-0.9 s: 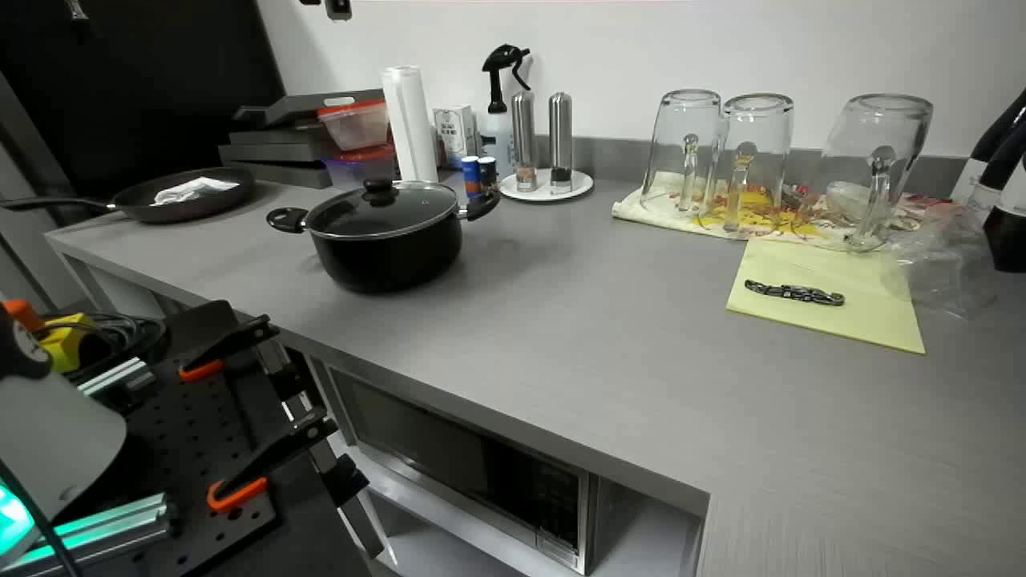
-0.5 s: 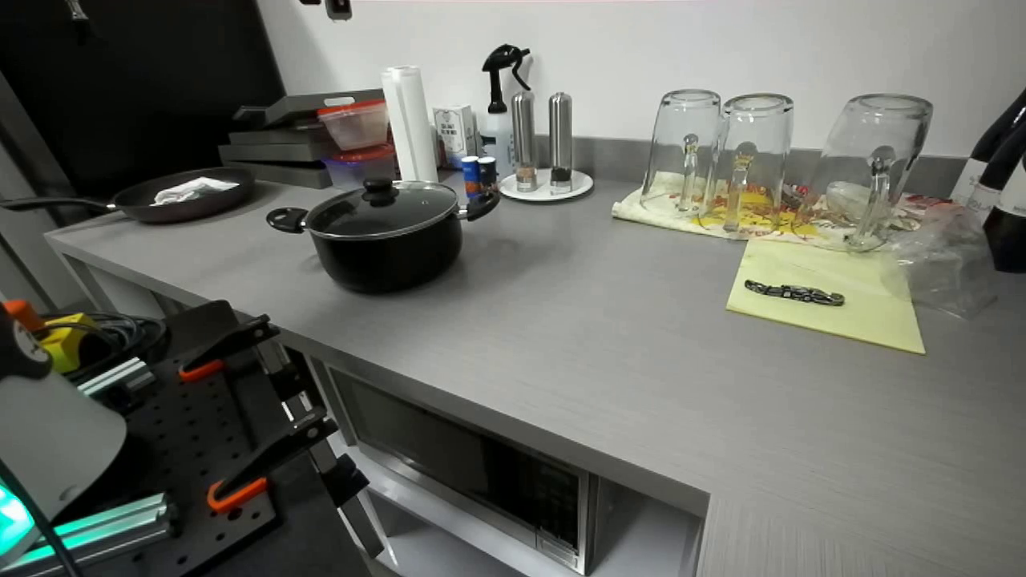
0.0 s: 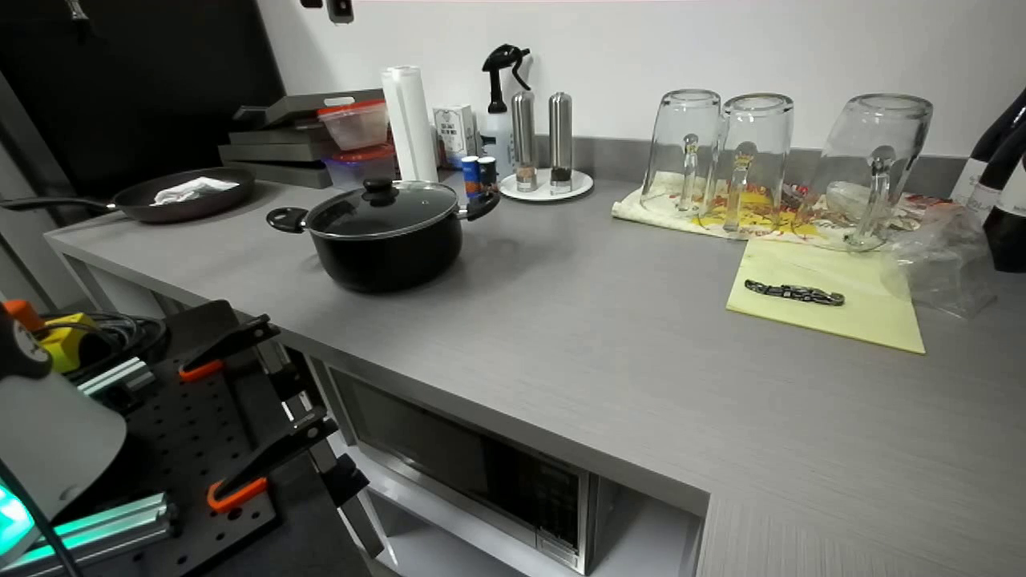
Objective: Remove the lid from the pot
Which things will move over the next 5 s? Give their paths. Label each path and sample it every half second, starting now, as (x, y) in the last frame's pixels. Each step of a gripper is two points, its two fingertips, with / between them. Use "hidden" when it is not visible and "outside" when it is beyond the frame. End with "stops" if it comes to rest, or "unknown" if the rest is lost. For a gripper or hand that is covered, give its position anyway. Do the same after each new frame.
glass lid with black knob: (382, 208) (382, 208) (382, 208) (382, 208) (382, 208) (382, 208) (382, 208) (385, 207) (389, 203) (402, 174) (457, 175)
gripper: (345, 24)/(317, 12) (364, 69)/(335, 58) (390, 113)/(362, 109) (399, 147)/(371, 145) (393, 164)/(365, 162) (393, 179)/(365, 176) (398, 183)/(371, 180) (396, 186)/(381, 184) (398, 182)/(383, 180) (411, 144)/(396, 143) (462, 140)/(449, 139)

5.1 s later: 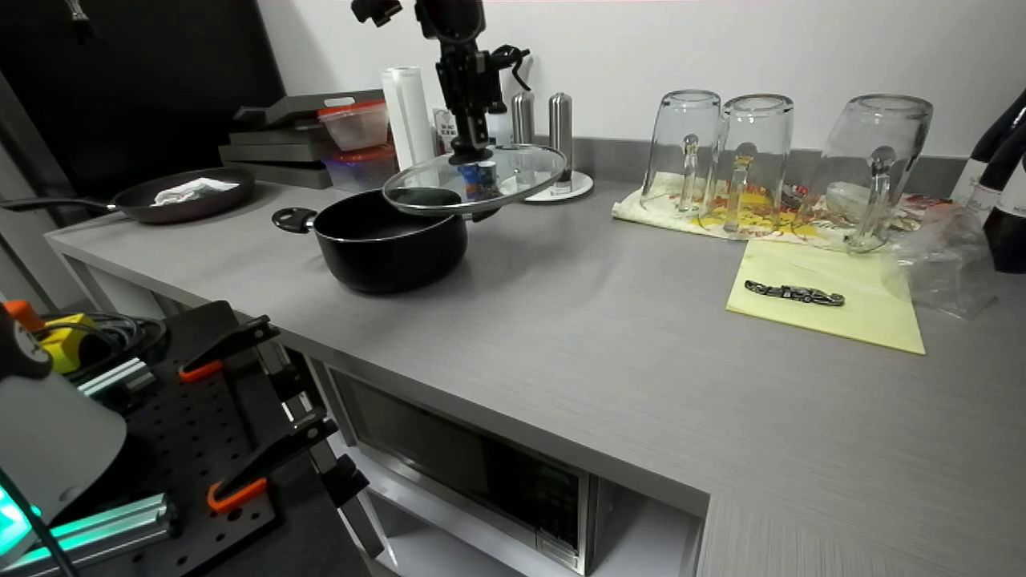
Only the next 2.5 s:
glass lid with black knob: (475, 178) (534, 230) (540, 293) (537, 322) stops
gripper: (483, 147)/(471, 144) (545, 200)/(535, 193) (548, 267)/(540, 255) (543, 300)/(536, 286) (542, 299)/(535, 282) (556, 286)/(545, 261)

